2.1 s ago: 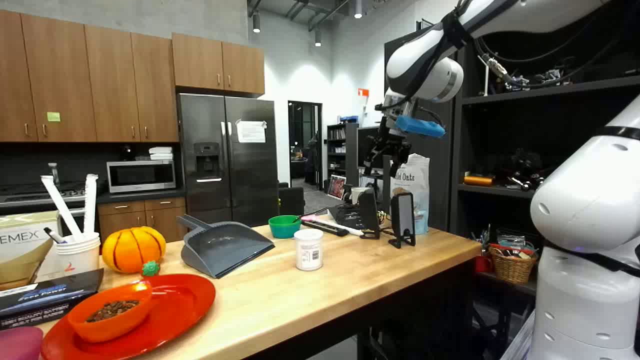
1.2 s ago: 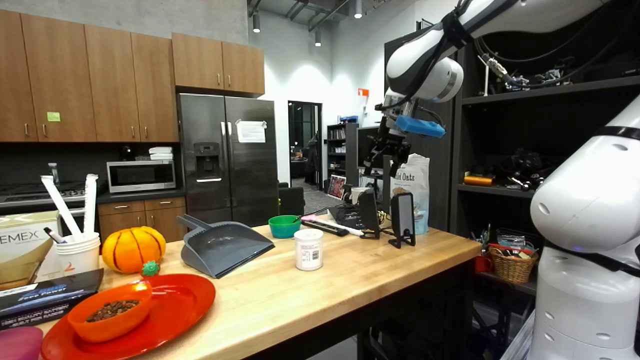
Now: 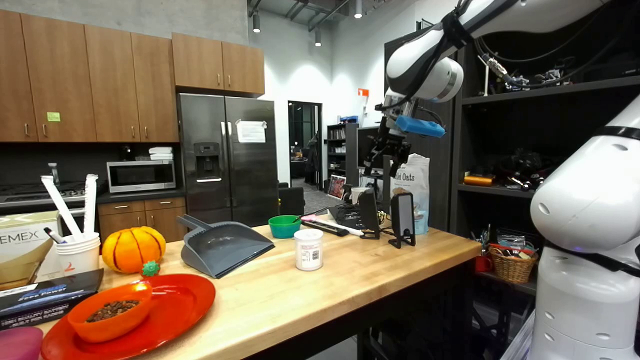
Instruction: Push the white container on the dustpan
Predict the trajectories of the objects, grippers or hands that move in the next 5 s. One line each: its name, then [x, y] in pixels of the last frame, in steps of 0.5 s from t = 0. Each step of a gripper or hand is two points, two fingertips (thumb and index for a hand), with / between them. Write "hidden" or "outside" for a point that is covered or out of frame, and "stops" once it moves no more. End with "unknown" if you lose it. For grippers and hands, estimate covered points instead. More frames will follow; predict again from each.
gripper: [390, 178]/[368, 176] [390, 178]/[368, 176] [390, 178]/[368, 178] [393, 181]/[376, 182] [394, 183]/[387, 183] [402, 187]/[406, 186] [410, 203]/[420, 200] [407, 209]/[422, 206] [390, 201]/[407, 198] [376, 188]/[392, 185] [381, 205]/[398, 203]

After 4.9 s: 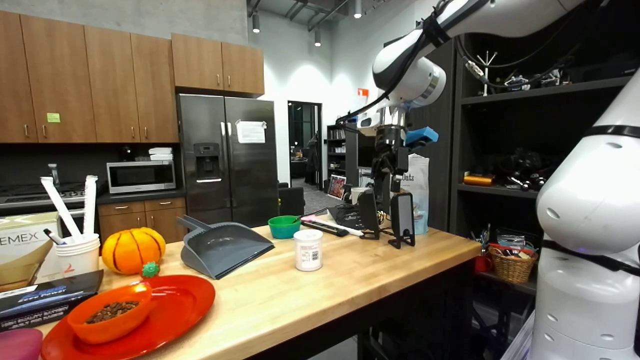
human hand on the left: outside outside outside outside outside outside [267, 86]/[266, 78] [109, 149]/[102, 142] [14, 186]/[3, 181] outside outside
gripper: [378, 196]/[394, 194] [382, 227]/[401, 227] [369, 236]/[391, 238] [362, 246]/[383, 254] [353, 249]/[370, 261] [332, 244]/[342, 258] [321, 256]/[321, 276] [326, 259]/[325, 279] [346, 246]/[340, 264] [327, 247]/[319, 263] [320, 247]/[318, 267]

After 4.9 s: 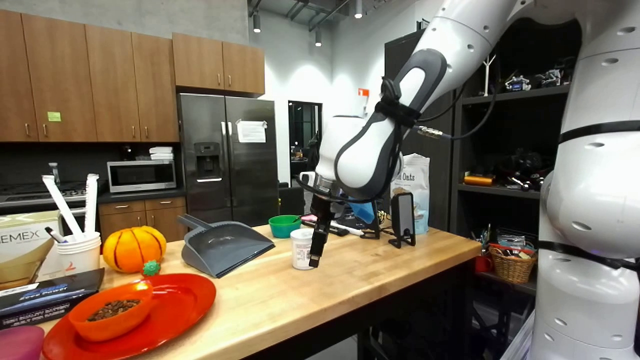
white container: [305, 249] [300, 249] [292, 249] [280, 250] [272, 251] stops
gripper: [318, 247]/[313, 266] [324, 242]/[324, 263] [300, 236]/[297, 257] [262, 227]/[257, 248] [258, 229]/[253, 250] [283, 223]/[277, 243] [307, 237]/[300, 256] [313, 250]/[307, 270] [310, 260]/[305, 281] [304, 262]/[298, 282] [288, 252]/[280, 272]

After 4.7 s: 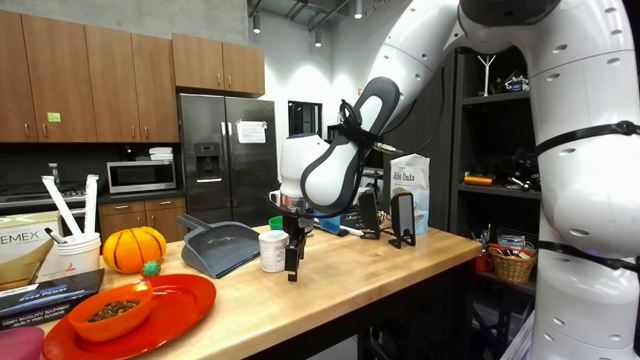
white container: [274, 251] [266, 251] [259, 251] stops
gripper: [299, 260]/[293, 280] [280, 248]/[271, 267] [253, 240]/[242, 258] [241, 240]/[231, 260] [240, 232]/[228, 251] [270, 212]/[260, 228] [296, 226]/[287, 242] [303, 240]/[296, 255] [305, 251]/[299, 267] [300, 258]/[294, 274] [288, 261]/[282, 276]

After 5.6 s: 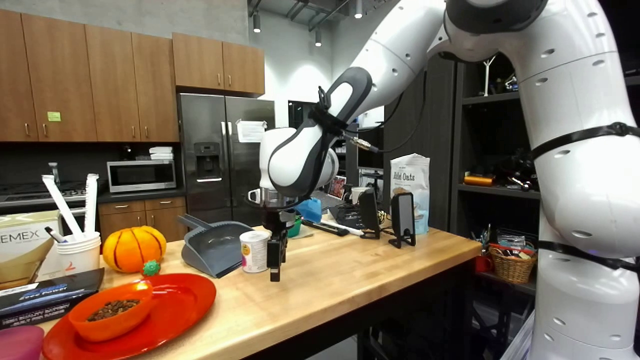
white container: [255, 252] [244, 251] [226, 250] [211, 250] [207, 247] [202, 245] stops
gripper: [281, 264]/[276, 281] [262, 254]/[253, 271] [247, 252]/[237, 268] [237, 249]/[226, 267] [238, 237]/[224, 255] [235, 227]/[218, 244] [227, 219]/[209, 236] [229, 216]/[212, 235] stops

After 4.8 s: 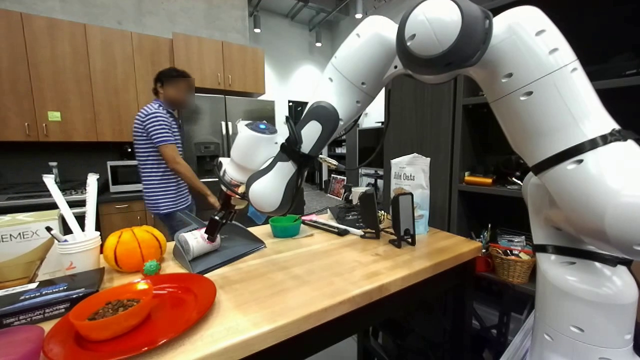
gripper: [228, 221]/[212, 240] [232, 212]/[216, 230] [232, 201]/[216, 219] [255, 200]/[241, 218] [272, 184]/[260, 200] [275, 183]/[263, 199] [274, 200]/[262, 214] [288, 201]/[276, 210] [285, 191]/[272, 201] [282, 188]/[267, 199] [285, 191]/[275, 200]

